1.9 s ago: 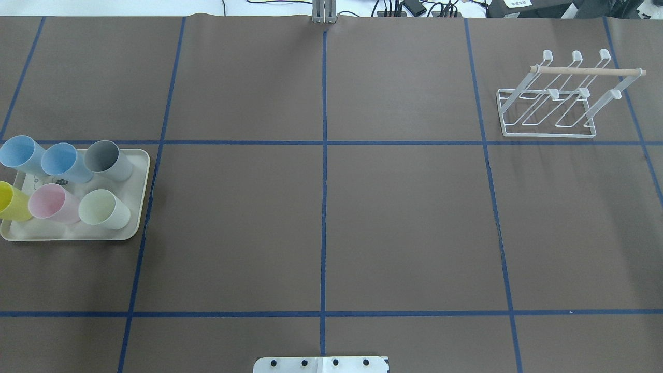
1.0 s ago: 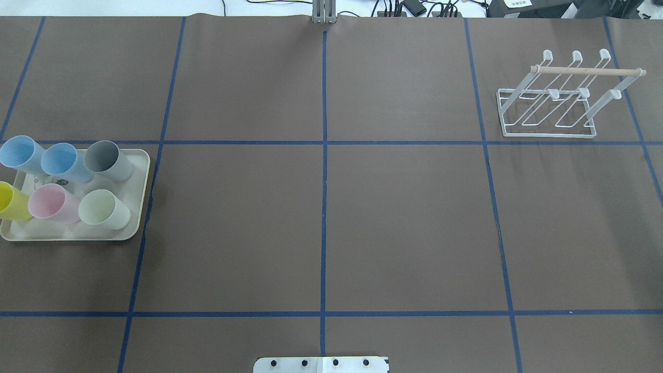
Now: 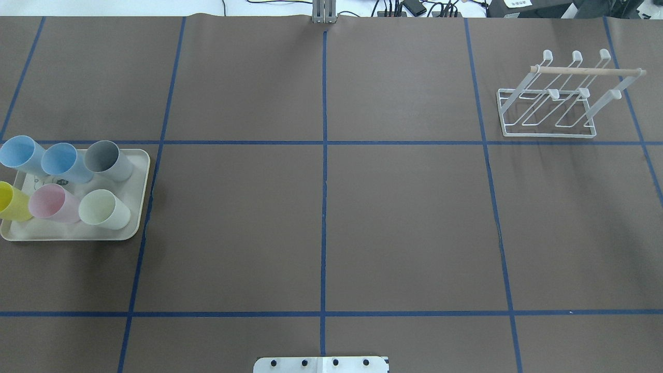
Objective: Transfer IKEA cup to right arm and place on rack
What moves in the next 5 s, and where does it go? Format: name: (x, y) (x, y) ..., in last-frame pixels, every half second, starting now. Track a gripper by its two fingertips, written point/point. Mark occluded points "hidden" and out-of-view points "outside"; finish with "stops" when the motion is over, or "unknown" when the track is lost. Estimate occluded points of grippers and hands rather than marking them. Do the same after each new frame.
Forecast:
light blue cup: (24, 155) (24, 155) (24, 155) (24, 155) (22, 157) hidden hidden hidden (38, 25) (83, 22) (143, 19)
robot's left gripper: outside outside/(0, 154) outside/(11, 151) outside/(22, 158) (13, 161)/(20, 162) outside outside outside outside (62, 33)/(63, 32) (130, 38)/(130, 36)
robot's right gripper: outside (661, 100)/outside (652, 99)/outside (650, 96)/outside (649, 96)/outside (648, 94)/outside (645, 89)/outside (620, 63)/(657, 63) (543, 48)/(584, 50) (447, 34)/(487, 48) (370, 14)/(404, 45)

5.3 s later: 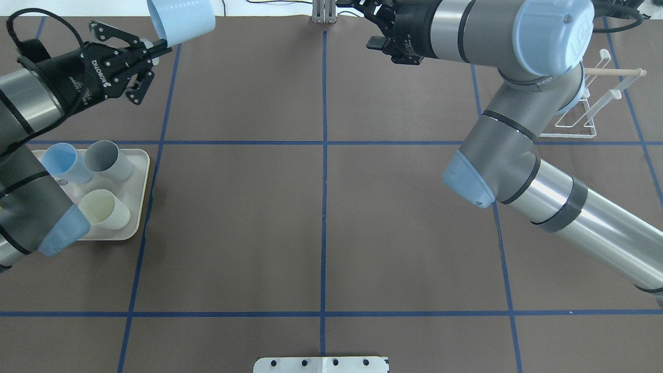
light blue cup: (181, 18) (235, 22) (252, 21) (261, 24) (269, 25) (277, 31) (279, 32) (281, 30) (311, 26) (407, 25) (502, 25)
robot's left gripper: (171, 45)/(171, 43) (231, 53)/(230, 52) (242, 52)/(241, 51) (252, 51)/(251, 50) (259, 57)/(259, 55) (269, 62)/(269, 61) (271, 63)/(270, 61) (275, 75)/(264, 49) (270, 93)/(248, 37) (243, 107)/(230, 56) (197, 113)/(196, 70)
robot's right gripper: (339, 3)/(367, 42) outside/(311, 44) (272, 4)/(293, 51) (273, 5)/(294, 51) (274, 2)/(295, 48) (275, 1)/(295, 47) (276, 3)/(294, 46) (276, 6)/(291, 42) outside/(308, 21) outside outside/(513, 17)

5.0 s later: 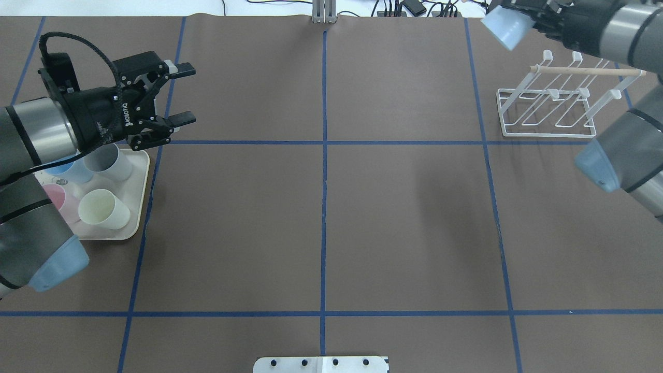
light blue cup: (510, 25) (565, 42) (620, 59) (653, 72) (643, 76) (634, 79) (630, 82) (627, 87) (625, 92) stops
robot's left gripper: (193, 115)/(192, 72) (161, 131)/(162, 92) (116, 149)/(124, 120) (92, 160)/(105, 137) stops
robot's right gripper: (506, 2)/(523, 18) (608, 17)/(634, 23) (655, 45)/outside (642, 62)/outside (622, 74)/(657, 67) (614, 72)/(648, 65) (610, 75)/(644, 68) (603, 84)/(635, 77) (603, 88)/(636, 81) stops

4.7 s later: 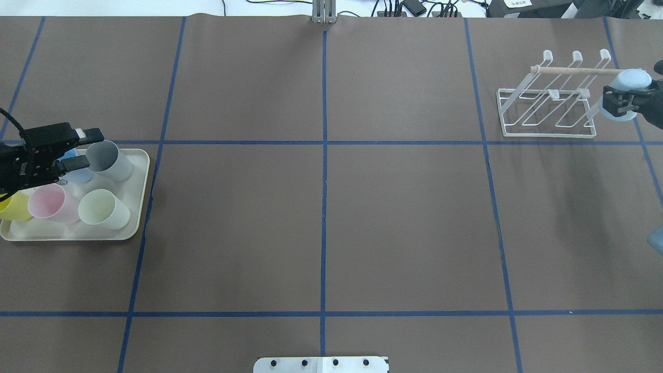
light blue cup: (626, 94) (628, 95) (620, 101) (612, 107) (608, 110) stops
robot's left gripper: (89, 159)/(103, 135) (90, 158)/(103, 135) (90, 158)/(103, 135) (90, 158)/(103, 135) (57, 152)/(74, 132) outside/(23, 150) outside/(31, 160) (7, 145)/(47, 153) (12, 143)/(51, 153) (25, 142)/(54, 149) (28, 143)/(55, 149)
robot's right gripper: (605, 90)/(638, 82) (609, 90)/(642, 82) (610, 91)/(646, 82) (609, 91)/(654, 80) (614, 81)/(656, 71) (606, 82)/(640, 76) (572, 63)/(599, 67) (538, 24)/(565, 37) (518, 15)/(544, 31) (513, 14)/(539, 30) (511, 16)/(538, 32)

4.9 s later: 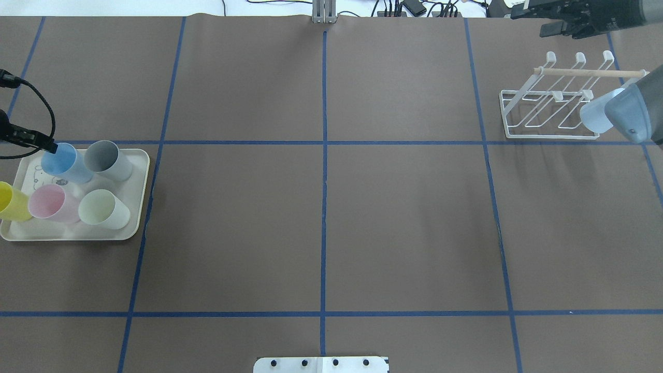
light blue cup: (66, 163) (66, 163) (66, 163) (66, 163) (65, 163) (24, 128) (68, 100) (117, 73) (166, 46) (197, 40) (228, 41)
robot's left gripper: (28, 142)/(55, 149) (29, 144)/(56, 150) (36, 150)/(61, 156) (42, 157)/(63, 162) (52, 160)/(53, 160) (1, 124)/(2, 124) outside (63, 42)/(64, 41) (158, 62)/(158, 61) (204, 63)/(204, 61) (235, 68)/(234, 67)
robot's right gripper: (511, 15)/(538, 32) (509, 17)/(536, 33) (508, 15)/(535, 32) (508, 15)/(535, 32) (508, 15)/(535, 31) (506, 13)/(533, 30) (491, 25)/(518, 40) (458, 25)/(486, 43) (398, 16)/(425, 42) (350, 22)/(372, 58) (319, 20)/(339, 61)

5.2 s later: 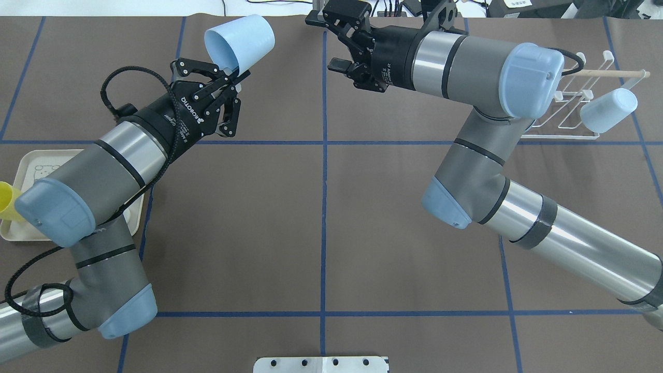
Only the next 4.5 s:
light blue cup: (239, 44) (252, 41) (274, 47) (280, 53) (285, 59) (289, 63) (288, 64) (287, 65) (301, 49) (355, 18)
robot's left gripper: (246, 69)/(245, 67) (260, 67)/(260, 66) (281, 72)/(280, 71) (293, 81)/(292, 80) (297, 85)/(296, 84) (297, 87)/(296, 86) (297, 89)/(296, 88) (308, 104)/(294, 82) (309, 122)/(278, 73) (300, 120)/(270, 70)
robot's right gripper: (309, 20)/(329, 63) (297, 19)/(316, 63) (295, 22)/(312, 66) (291, 29)/(309, 72) (287, 31)/(305, 74) (286, 33)/(304, 72) (287, 31)/(303, 70) (288, 31)/(301, 64) (292, 25)/(304, 59) outside/(368, 8)

